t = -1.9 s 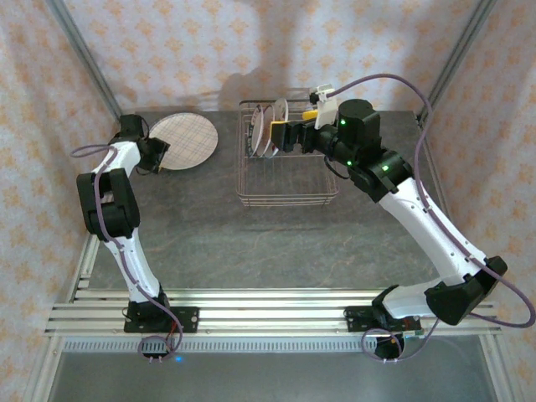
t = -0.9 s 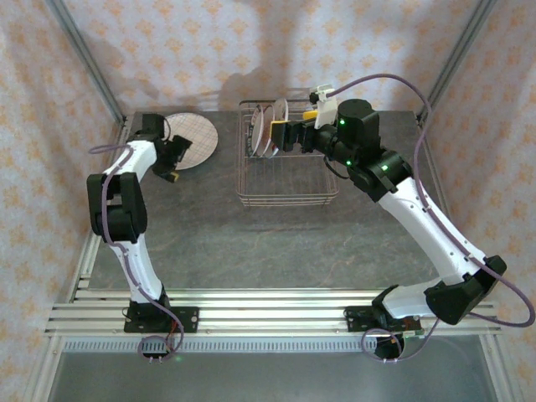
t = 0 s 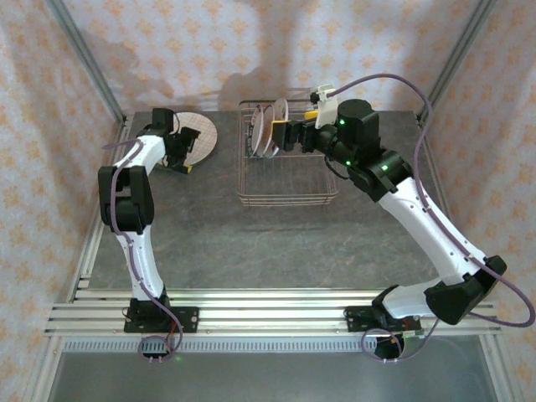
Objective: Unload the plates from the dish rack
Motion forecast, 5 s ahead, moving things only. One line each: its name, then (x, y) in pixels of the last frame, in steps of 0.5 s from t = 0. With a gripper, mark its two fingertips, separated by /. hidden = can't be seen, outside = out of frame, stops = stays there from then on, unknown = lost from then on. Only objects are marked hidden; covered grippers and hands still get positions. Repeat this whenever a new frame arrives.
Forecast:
robot's left gripper: (190, 165)/(197, 140) (187, 170)/(195, 144) (203, 149)/(219, 125) (201, 157)/(221, 141) (197, 165)/(219, 151) stops
robot's right gripper: (275, 124)/(305, 116) (282, 110)/(314, 109) (283, 104)/(305, 109) (282, 117)/(297, 121) (281, 123)/(292, 125) (282, 123)/(289, 124) (285, 120)/(287, 121) (284, 120)/(286, 120) (285, 119)/(287, 119) stops

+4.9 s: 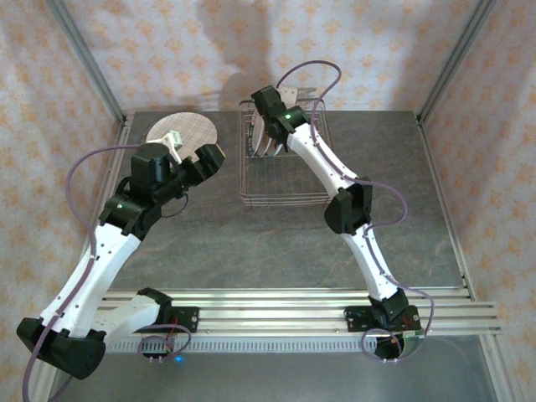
white watermelon-pattern plate: (280, 127) (281, 119) (295, 113) (309, 107) (323, 110) (333, 124) (326, 126) (319, 128) (300, 131) (261, 133) (220, 160)
robot's left gripper: (199, 166)/(220, 152) (200, 166)/(220, 151) (205, 163)/(224, 148) (219, 159)/(237, 144) (261, 154)/(275, 137) (293, 155)/(303, 138) (298, 150)/(304, 139) (299, 142)/(299, 141) (280, 146)/(281, 144) (241, 144)/(241, 143) (196, 172)/(196, 171)
robot's right gripper: (287, 118)/(289, 118) (291, 110)/(293, 110) (300, 102)/(302, 102) (326, 91)/(328, 91) (358, 99)/(360, 100) (362, 124)/(364, 125) (354, 129)/(355, 130) (353, 136)/(353, 136) (336, 120)/(349, 136) (327, 115)/(344, 127) (292, 145)/(314, 139)

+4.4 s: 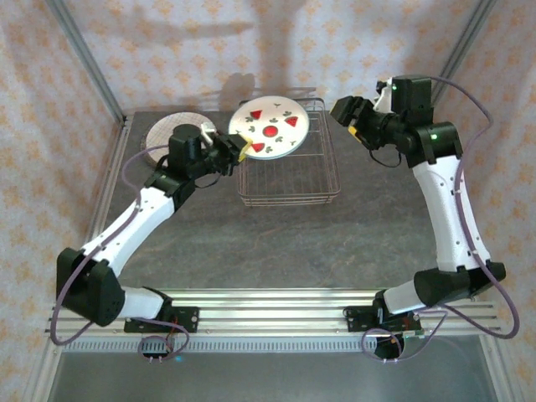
white watermelon-pattern plate: (269, 127) (228, 155) (193, 182) (190, 198) (190, 199) (196, 198) (198, 199) stops
robot's left gripper: (249, 143)/(250, 142) (201, 167)/(202, 165) (181, 200)/(182, 198) (180, 213)/(180, 212) (182, 214)/(183, 213) (187, 213)/(187, 211) (190, 215)/(190, 213) (192, 214)/(192, 212) (193, 220)/(194, 210) (192, 226)/(195, 212) (191, 229)/(197, 208)
robot's right gripper: (332, 113)/(349, 128) (297, 141)/(318, 138) (278, 165)/(299, 148) (272, 174)/(292, 155) stops

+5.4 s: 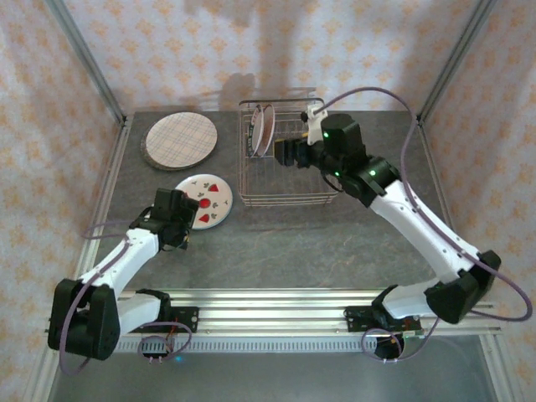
orange sunburst plate: (265, 131) (265, 131) (265, 131) (265, 131) (265, 131) (266, 130) (266, 127) (267, 123) hidden hidden (319, 104)
robot's left gripper: (186, 235)/(194, 208) (188, 193)/(201, 168) (193, 165)/(213, 150) (190, 165)/(212, 153) (189, 168)/(211, 156) (189, 168)/(211, 157) (189, 169)/(211, 158) (190, 167)/(212, 155) (192, 163)/(212, 150) (200, 156)/(218, 142) (232, 157)/(246, 138)
robot's right gripper: (278, 144)/(303, 137) (267, 115)/(288, 118) (269, 123)/(282, 126) (270, 129)/(278, 131) (270, 128)/(274, 129) (273, 128)/(274, 128) (274, 125)/(275, 125) (278, 123)/(278, 123) (290, 106)/(290, 106) (310, 96)/(310, 96) (338, 101)/(339, 101)

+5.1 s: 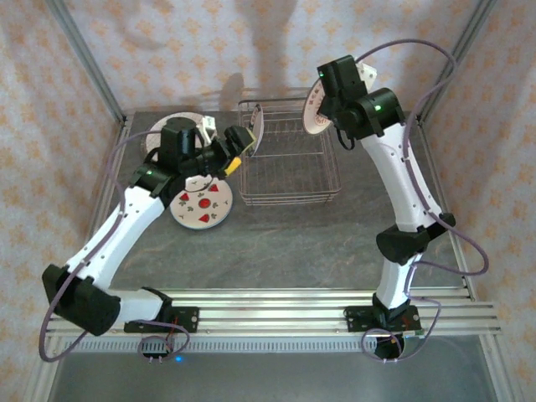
orange sunburst plate: (319, 104) (322, 121) (309, 140) (306, 142) (303, 142) (294, 144) (255, 151) (216, 158) (196, 174) (196, 187) (199, 193)
robot's left gripper: (240, 159)/(254, 139) (275, 167)/(286, 148) (284, 161)/(291, 144) (285, 160)/(289, 150) (286, 154)/(286, 154) (283, 154)/(283, 153) (248, 144)/(248, 144) (205, 161)/(206, 161) (187, 194)/(187, 193) (189, 202)/(190, 201) (193, 207)/(193, 207)
robot's right gripper: (341, 105)/(341, 106) (344, 125)/(344, 125) (330, 146)/(330, 146) (327, 147)/(327, 147) (327, 151)/(327, 151) (320, 140)/(332, 154) (319, 135)/(336, 144) (286, 156)/(308, 146) (276, 162)/(298, 145) stops

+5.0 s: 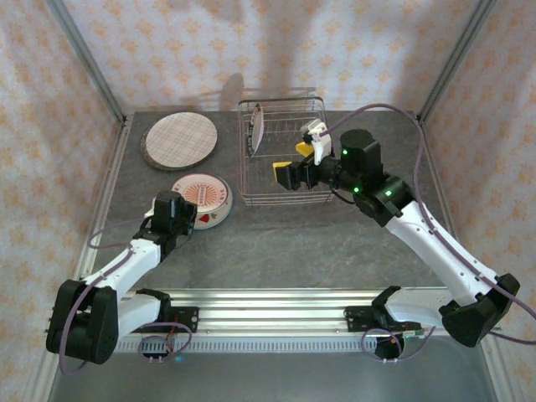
robot's left gripper: (193, 207)/(193, 207) (195, 209)/(196, 208) (197, 211)/(197, 210) (198, 210)/(198, 209) (197, 218)/(199, 208) (196, 223)/(199, 211) (195, 225)/(199, 212) (190, 230)/(198, 211) (182, 196)/(193, 175) (187, 178)/(204, 162) (187, 183)/(207, 171)
robot's right gripper: (275, 166)/(296, 149) (275, 166)/(296, 149) (275, 166)/(296, 149) (274, 167)/(295, 150) (275, 168)/(295, 151) (275, 168)/(296, 152) (276, 166)/(298, 151) (273, 161)/(295, 147) (266, 123)/(290, 123) (258, 122)/(276, 125) (257, 127)/(270, 129)

